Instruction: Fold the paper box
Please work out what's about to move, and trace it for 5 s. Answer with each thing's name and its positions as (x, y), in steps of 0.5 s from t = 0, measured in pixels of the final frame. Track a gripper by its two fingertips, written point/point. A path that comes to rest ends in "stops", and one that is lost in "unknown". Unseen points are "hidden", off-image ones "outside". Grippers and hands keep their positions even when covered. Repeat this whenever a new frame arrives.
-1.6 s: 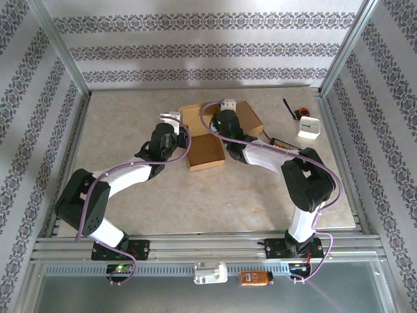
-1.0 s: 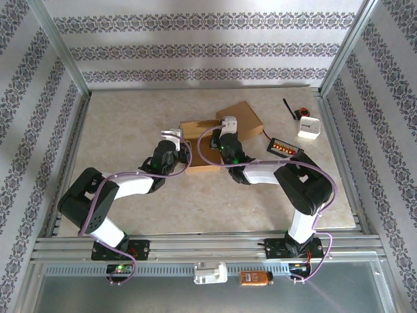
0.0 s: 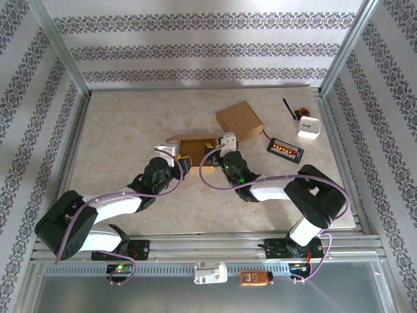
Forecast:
robot's left gripper: (180, 156)/(189, 157) (168, 155)/(178, 155) (138, 140)/(148, 135) (147, 149)/(158, 150) (162, 141)/(172, 148) (171, 141)/(177, 145) (174, 143)/(179, 146) (178, 140)/(178, 140) (180, 139)/(180, 139) (180, 143)/(180, 143) (179, 161)/(183, 161)
robot's right gripper: (209, 143)/(225, 140) (212, 145)/(229, 140) (222, 117)/(237, 119) (226, 126)/(243, 124) (218, 131)/(234, 126) (210, 142)/(229, 135) (212, 143)/(223, 139) (216, 139)/(218, 138) (217, 138)/(217, 138) (216, 141)/(217, 141) (215, 156)/(219, 155)

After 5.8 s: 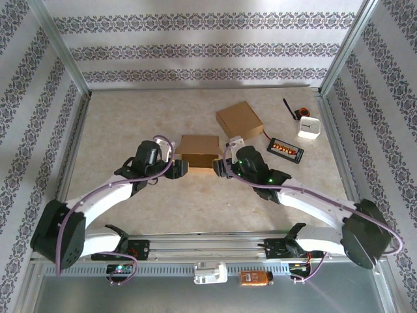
brown cardboard box with lid flaps: (199, 153) (199, 153) (199, 153) (199, 154) (199, 155) (200, 156) (203, 157) (203, 156) (205, 153) (207, 150) (206, 149)
robot's left gripper: (176, 162)/(187, 165) (166, 138)/(181, 139) (173, 147)/(183, 142) (180, 157)/(183, 155) (175, 159)/(184, 154) (175, 161)/(183, 157) (175, 162)/(186, 158) (172, 155)/(184, 150) (182, 153)/(191, 145) (185, 151)/(192, 141) (187, 150)/(195, 141)
robot's right gripper: (216, 161)/(230, 155) (227, 140)/(239, 139) (217, 140)/(225, 145) (214, 151)/(219, 153) (217, 151)/(225, 155) (212, 156)/(223, 159) (215, 155)/(225, 158) (221, 150)/(223, 150) (223, 149)/(224, 149) (225, 147)/(226, 147) (229, 149)/(229, 149)

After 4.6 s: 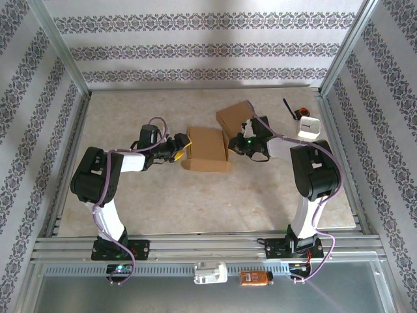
brown cardboard box with lid flaps: (207, 149) (205, 149) (203, 149) (195, 146) (188, 146) (183, 146) (186, 147) (193, 153) (199, 163) (203, 167) (203, 164)
robot's left gripper: (184, 151)/(191, 142) (191, 148)/(199, 140) (194, 146)/(199, 142) (186, 145)/(193, 140) (174, 148)/(181, 140) (171, 150)/(177, 140) (171, 149)/(177, 136) (139, 123)/(161, 118) (149, 138)/(169, 155) (150, 139)/(170, 156) (156, 139)/(174, 154)
robot's right gripper: (228, 148)/(228, 148) (229, 149)/(229, 150) (222, 151)/(224, 153) (213, 143)/(222, 143) (193, 165)/(205, 143) (187, 158)/(195, 141) (189, 156)/(192, 147) (206, 155)/(207, 144) (210, 169)/(208, 158) (206, 171)/(206, 154) (206, 156)/(213, 135)

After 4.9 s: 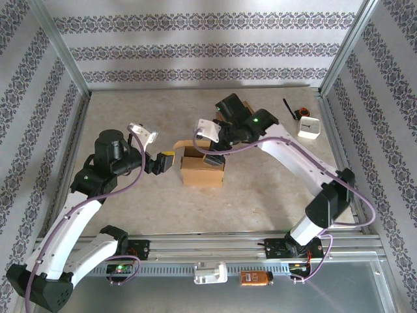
brown cardboard box with lid flaps: (203, 164) (204, 161) (203, 163) (202, 165) (202, 164) (202, 162) (198, 162) (188, 163) (188, 163) (190, 160) (193, 156)
robot's left gripper: (155, 139)/(173, 153) (167, 149)/(182, 157) (160, 151)/(178, 147) (169, 183)/(183, 181) (163, 188)/(180, 188) (174, 161)/(188, 159) (175, 201)/(182, 199) (164, 185)/(179, 182) (144, 150)/(157, 141) (159, 144)/(168, 139) (170, 137)/(170, 137)
robot's right gripper: (206, 157)/(210, 136) (219, 145)/(236, 138) (216, 147)/(229, 146) (213, 196)/(223, 189) (224, 188)/(240, 189) (215, 165)/(226, 168) (214, 202)/(222, 201) (205, 187)/(215, 185) (208, 151)/(223, 153) (205, 134)/(215, 136) (203, 137)/(213, 137)

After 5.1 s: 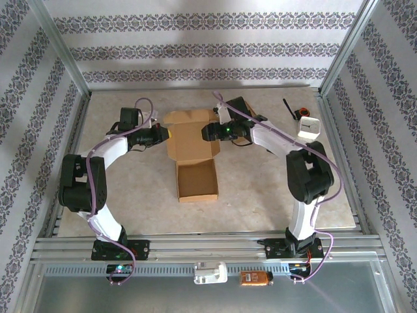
brown cardboard box with lid flaps: (194, 155) (198, 156) (202, 156) (205, 159) (206, 163) (209, 165) (211, 163) (211, 162) (211, 162) (212, 161) (213, 159)
robot's left gripper: (170, 135)/(170, 135) (179, 129)/(179, 129) (185, 132)/(185, 132) (184, 133)/(188, 136) (186, 144)/(187, 145) (191, 148)/(192, 148) (194, 168)/(196, 168) (186, 161)/(193, 163) (173, 161)/(188, 168) (184, 157)/(198, 165) (190, 153)/(203, 160)
robot's right gripper: (204, 135)/(216, 134) (208, 120)/(219, 99) (211, 124)/(212, 120) (205, 127)/(206, 123) (203, 139)/(203, 135) (203, 140)/(204, 136) (205, 157)/(207, 149) (212, 160)/(227, 140) (227, 163)/(247, 149) (232, 154)/(239, 149) (231, 147)/(233, 146)

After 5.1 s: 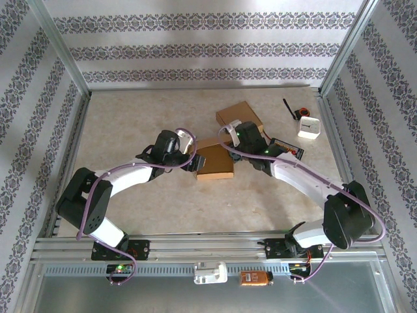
brown cardboard box with lid flaps: (214, 158) (219, 159) (214, 164) (212, 168) (210, 169) (210, 168) (210, 166) (210, 165) (211, 163) (212, 162) (212, 160)
robot's left gripper: (190, 152)/(204, 159) (188, 149)/(204, 158) (189, 154)/(202, 162) (188, 156)/(204, 165) (181, 159)/(197, 167) (175, 161)/(191, 164) (184, 160)/(186, 160) (186, 160)/(188, 160) (186, 160)/(188, 160) (193, 158)/(195, 159) (193, 168)/(195, 168)
robot's right gripper: (231, 146)/(233, 145) (231, 141)/(233, 140) (232, 157)/(235, 156) (231, 158)/(233, 157) (230, 153)/(232, 153) (228, 152)/(230, 151) (223, 154)/(225, 154) (216, 159)/(232, 153) (225, 149)/(234, 145) (226, 147)/(228, 147) (227, 159)/(230, 158)

